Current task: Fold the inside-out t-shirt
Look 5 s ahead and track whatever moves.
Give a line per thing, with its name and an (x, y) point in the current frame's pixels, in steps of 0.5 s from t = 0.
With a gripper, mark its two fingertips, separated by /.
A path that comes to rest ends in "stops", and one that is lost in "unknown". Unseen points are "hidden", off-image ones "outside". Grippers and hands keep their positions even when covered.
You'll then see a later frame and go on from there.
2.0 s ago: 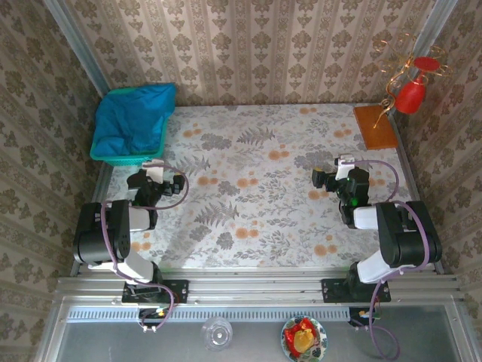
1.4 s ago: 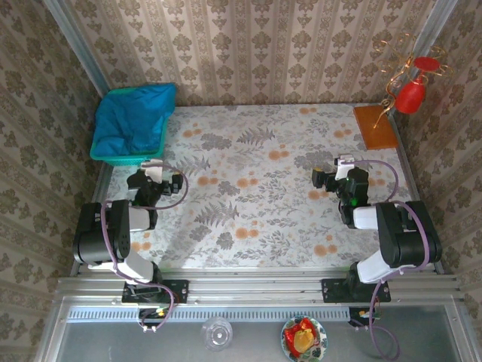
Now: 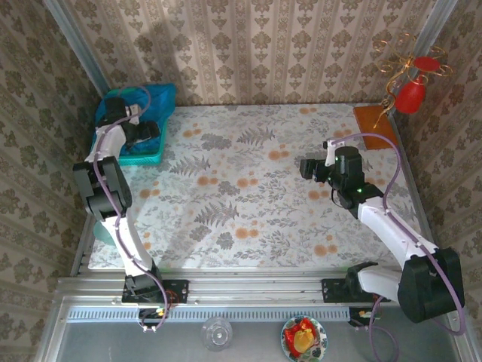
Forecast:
blue t-shirt: (133, 119) (134, 119) (135, 115) (140, 110) (205, 143) (244, 174) (244, 173) (243, 172) (261, 177) (279, 183) (281, 178)
robot's left gripper: (141, 137)/(156, 132) (150, 136)/(157, 133) (134, 105)/(134, 105) (138, 50)/(138, 50) (252, 78)/(258, 82) (260, 141)/(269, 145) (214, 170)/(224, 171) (197, 178)/(206, 177) (196, 180)/(205, 180) (215, 187)/(227, 189) (224, 192)/(228, 193)
robot's right gripper: (305, 161)/(328, 160) (303, 161)/(327, 160) (302, 162)/(326, 160) (312, 156)/(338, 154) (325, 156)/(353, 156) (316, 164)/(334, 167) (277, 194)/(288, 196) (267, 195)/(269, 195) (312, 184)/(312, 184) (333, 189)/(333, 189) (333, 189)/(333, 189)

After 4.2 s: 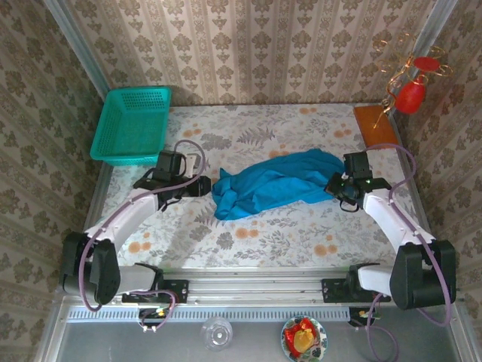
blue t-shirt: (279, 183) (280, 183) (281, 173) (288, 186) (286, 199) (285, 201) (285, 201) (285, 201) (272, 161) (258, 134) (252, 155)
robot's left gripper: (202, 185)/(210, 185) (222, 187)/(235, 191) (216, 174)/(216, 175) (186, 156)/(186, 156) (201, 186)/(212, 186) (231, 187)/(242, 187) (241, 184)/(249, 183) (238, 186)/(248, 186) (222, 138)/(222, 138) (210, 105)/(210, 105) (247, 129)/(247, 129)
robot's right gripper: (331, 188)/(332, 188) (332, 189)/(332, 189) (344, 175)/(344, 175) (357, 158)/(357, 158) (345, 186)/(345, 186) (344, 189)/(345, 189) (344, 188)/(344, 188) (344, 187)/(344, 188) (341, 163)/(342, 163) (323, 78)/(325, 80) (289, 156)/(300, 159)

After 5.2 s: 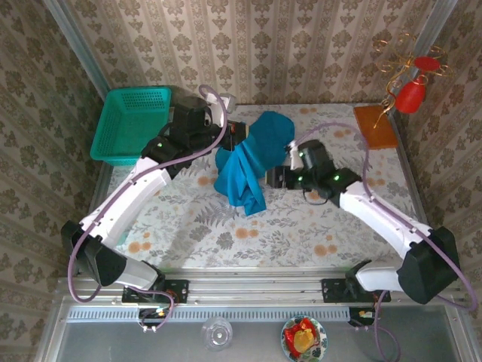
blue t-shirt: (253, 158) (253, 158) (259, 163) (265, 168) (269, 170) stops
robot's left gripper: (247, 129)/(247, 129) (244, 127)/(244, 127) (216, 134)/(217, 134) (233, 167)/(233, 167) (244, 176)/(244, 176) (243, 175)/(243, 175) (231, 183)/(234, 184) (232, 178)/(245, 190) (258, 173)/(270, 187) (260, 171)/(260, 171) (262, 158)/(262, 158)
robot's right gripper: (269, 176)/(283, 176) (249, 187)/(262, 185) (296, 160)/(297, 160) (327, 194)/(331, 195) (280, 200)/(293, 194) (253, 204)/(258, 199) (275, 170)/(275, 169) (274, 165)/(274, 165) (274, 156)/(274, 156) (292, 159)/(295, 158) (297, 185)/(306, 183)

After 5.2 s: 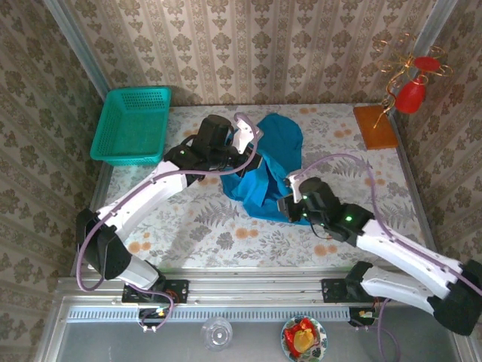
blue t-shirt: (268, 170) (266, 169) (264, 170) (264, 178) (264, 186) (270, 187) (278, 186) (283, 186) (280, 196) (272, 214) (271, 216)
robot's left gripper: (262, 159)/(262, 159) (260, 164)/(260, 164) (272, 168)/(272, 168) (265, 162)/(265, 162) (226, 147)/(226, 147) (227, 170)/(227, 170) (220, 181)/(220, 181) (208, 195)/(208, 195) (194, 187)/(194, 187) (221, 172)/(233, 175) (276, 190)/(284, 200)
robot's right gripper: (280, 200)/(284, 198) (269, 187)/(272, 187) (239, 158)/(254, 158) (242, 168)/(254, 168) (268, 187)/(269, 187) (262, 172)/(262, 172) (282, 164)/(282, 164) (343, 155)/(344, 156) (343, 196)/(345, 197) (322, 190)/(340, 196) (317, 212)/(327, 214)

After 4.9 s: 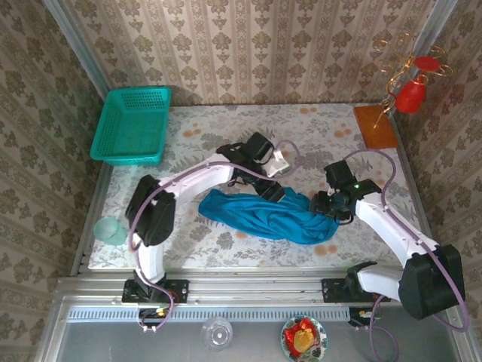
blue t-shirt: (271, 216) (270, 218) (268, 214) (264, 208) (261, 201) (258, 199) (257, 197) (260, 193) (261, 198) stops
robot's left gripper: (273, 187)/(281, 197) (280, 205)/(285, 215) (248, 162)/(248, 162) (187, 153)/(187, 153) (200, 187)/(200, 187) (198, 175)/(198, 175) (194, 173)/(194, 173) (199, 180)/(199, 180) (195, 190)/(197, 190) stops
robot's right gripper: (315, 208)/(329, 212) (320, 217)/(320, 217) (325, 184)/(325, 184) (348, 168)/(348, 168) (319, 188)/(330, 189) (252, 214)/(272, 203) (266, 175)/(266, 175) (275, 151)/(276, 151) (266, 173)/(274, 172) (240, 199)/(250, 195) (242, 192)/(244, 192)

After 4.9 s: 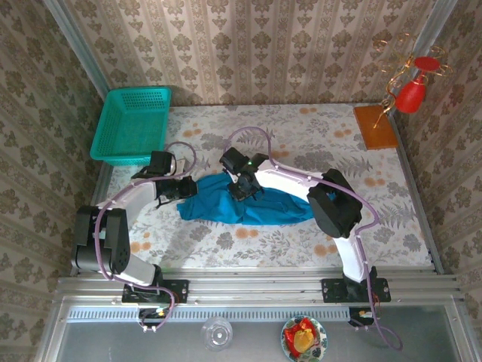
blue t-shirt: (259, 199) (259, 198) (279, 195) (279, 198) (281, 200) (283, 197) (266, 121) (276, 159) (286, 172) stops
robot's left gripper: (194, 191)/(196, 190) (194, 190)/(196, 189) (190, 192)/(196, 191) (219, 179)/(230, 181) (254, 190)/(262, 196) (257, 191)/(257, 191) (203, 83)/(203, 84) (226, 174)/(230, 177) (237, 202)/(244, 206) (269, 196)/(275, 201) (266, 199)/(272, 206)
robot's right gripper: (240, 194)/(244, 192) (256, 175)/(257, 175) (309, 167)/(309, 167) (328, 218)/(328, 218) (335, 211)/(335, 211) (331, 185)/(331, 185) (336, 66)/(336, 66) (347, 159)/(347, 159) (343, 185)/(343, 185) stops

